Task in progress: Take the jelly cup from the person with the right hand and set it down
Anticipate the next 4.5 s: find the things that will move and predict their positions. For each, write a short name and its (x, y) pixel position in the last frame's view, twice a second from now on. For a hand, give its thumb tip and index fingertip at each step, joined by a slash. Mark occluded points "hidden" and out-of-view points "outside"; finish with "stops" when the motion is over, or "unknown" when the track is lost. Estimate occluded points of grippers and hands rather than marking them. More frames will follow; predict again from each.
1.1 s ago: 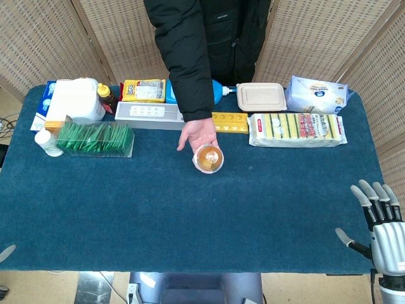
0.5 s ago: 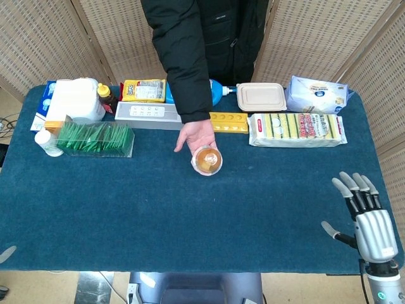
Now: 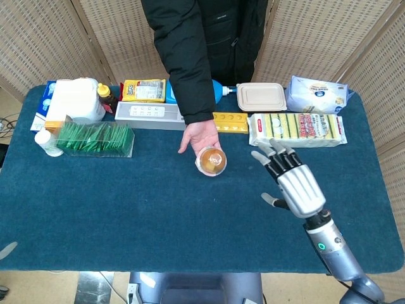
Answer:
orange jelly cup: (211, 161) (210, 161) (211, 160) (214, 159) (225, 159) (241, 172) (221, 194) stops
right robot hand: (263, 195)/(252, 153) (227, 187)/(211, 150) (221, 178)/(210, 146) (219, 172)/(211, 146) (231, 172)/(224, 146) (248, 185)/(241, 160) (228, 205)/(216, 182) (230, 203)/(215, 177) (252, 210)/(237, 180) (305, 231)/(304, 186)
left robot hand: (16, 243)/(0, 200) (11, 241)/(0, 198) (8, 240)/(0, 197) (6, 239)/(0, 196) (5, 239)/(0, 197) (8, 240)/(0, 197) (11, 239)/(0, 196) (9, 239)/(0, 197) (10, 241)/(0, 198) (19, 248)/(0, 204)
person's hand: (179, 152)/(203, 172) (177, 151)/(202, 171) (178, 151)/(203, 171) (179, 151)/(205, 170) (181, 150)/(208, 167) (173, 148)/(201, 166) (159, 143)/(188, 163) (155, 141)/(184, 161) (158, 141)/(187, 161) (161, 141)/(189, 160)

